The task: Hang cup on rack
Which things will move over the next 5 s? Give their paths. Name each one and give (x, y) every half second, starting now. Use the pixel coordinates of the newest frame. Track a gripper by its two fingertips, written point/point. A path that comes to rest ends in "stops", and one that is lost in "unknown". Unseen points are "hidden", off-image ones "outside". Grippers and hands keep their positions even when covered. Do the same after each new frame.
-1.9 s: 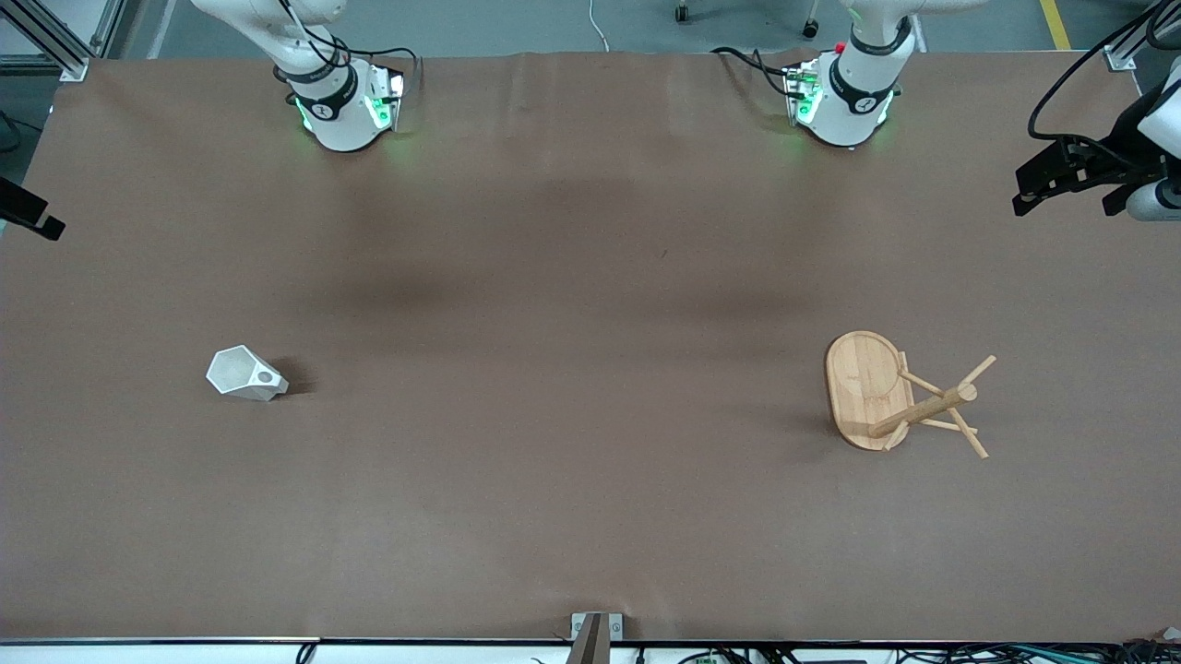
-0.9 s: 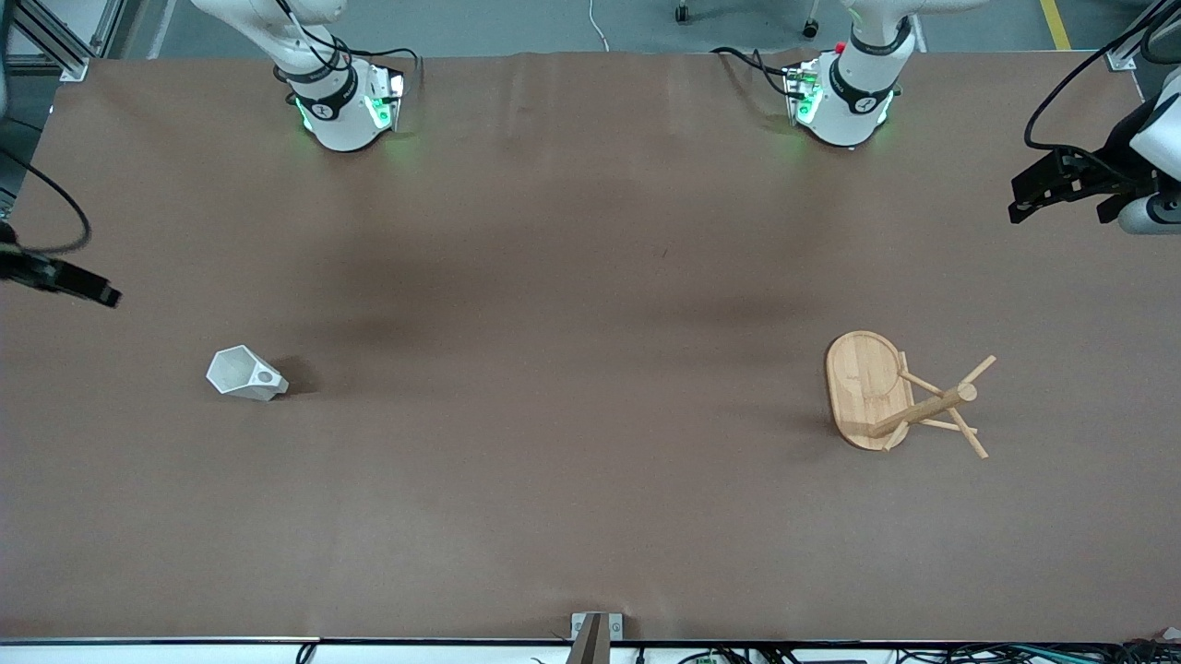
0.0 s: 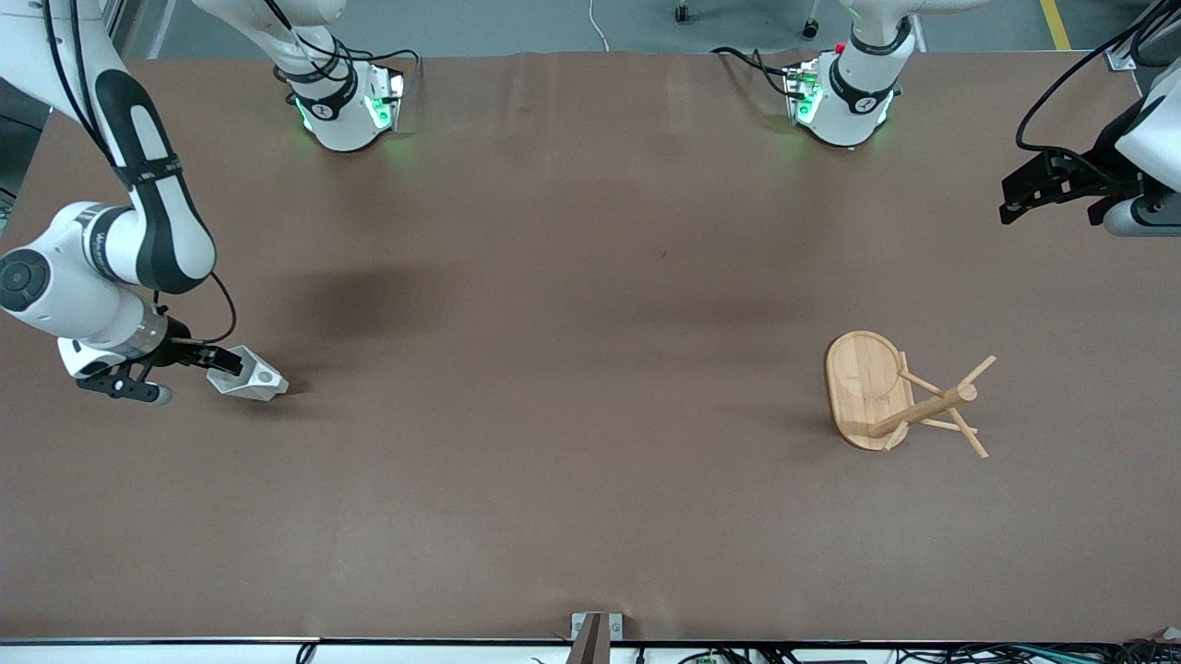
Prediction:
white faceted cup: (245, 373) (242, 368) (238, 364) (271, 356) (374, 331) (481, 289) (577, 256) (628, 236) stops
robot's left gripper: (1006, 217)/(1087, 218) (1004, 217)/(1085, 219) (1001, 218)/(1082, 220) (973, 214)/(1054, 220) (966, 225)/(1046, 231) (936, 215)/(1014, 226) (778, 148)/(846, 179) (679, 81)/(737, 135) (702, 123)/(734, 192) (677, 173)/(700, 236) (659, 184)/(684, 244)
robot's right gripper: (187, 360)/(233, 370) (211, 366)/(233, 371) (220, 370)/(223, 371) (215, 354)/(218, 354) (364, 338)/(365, 338) (489, 293)/(491, 292) (567, 268)/(568, 266) (612, 245)/(613, 244) (616, 243)/(617, 242) stops

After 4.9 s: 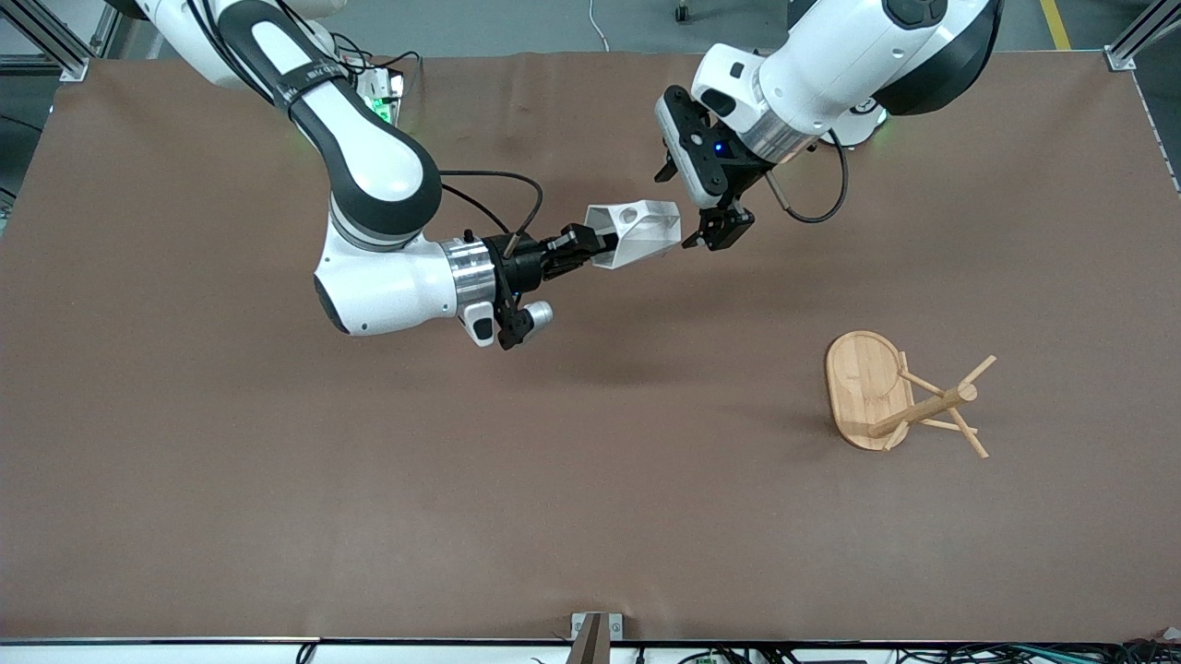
white faceted cup: (635, 234) (638, 227) (640, 223) (638, 224) (634, 223) (645, 231) (700, 266) (773, 302) (842, 323) (843, 333) (837, 351)
robot's left gripper: (663, 181)/(688, 241) (651, 188)/(677, 247) (652, 193)/(678, 249) (643, 199)/(663, 244) (640, 196)/(660, 242) (640, 198)/(660, 243) (671, 227)/(699, 272) (764, 267)/(808, 302) (814, 289)/(862, 311) (821, 293)/(867, 311) (816, 318)/(858, 336)
robot's right gripper: (618, 241)/(619, 240) (625, 231)/(627, 230) (627, 229)/(628, 228) (625, 231)/(626, 230) (618, 226)/(621, 223) (575, 245)/(602, 220) (430, 319)/(463, 302) (251, 370)/(303, 352) (34, 371)/(109, 350) outside/(48, 232) (8, 223)/(85, 232)

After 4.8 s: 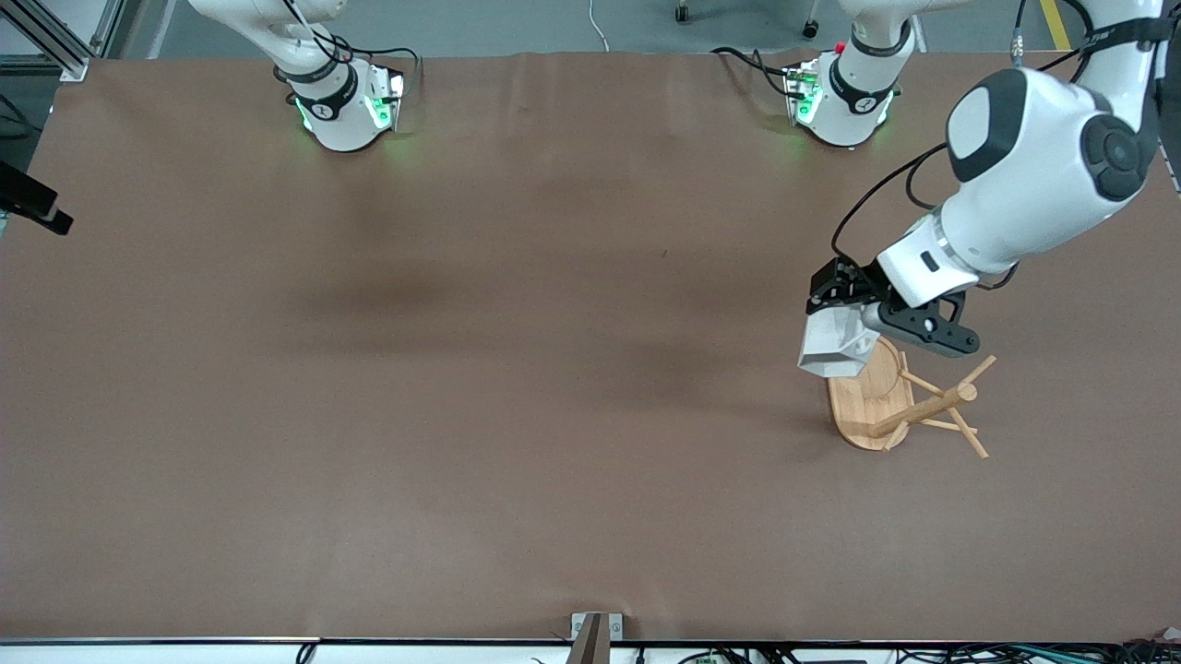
white faceted cup: (836, 341) (838, 365) (845, 378) (860, 382) (881, 385) (889, 394) (903, 411) stops
robot's left gripper: (812, 308)/(855, 325) (830, 334)/(870, 353) (823, 343)/(864, 364) (840, 347)/(881, 369) (863, 351)/(903, 373) (864, 353)/(904, 374) (866, 353)/(917, 378) (894, 317)/(953, 338) (986, 259)/(1059, 278) (1013, 202)/(1093, 217) (998, 191)/(1080, 206)

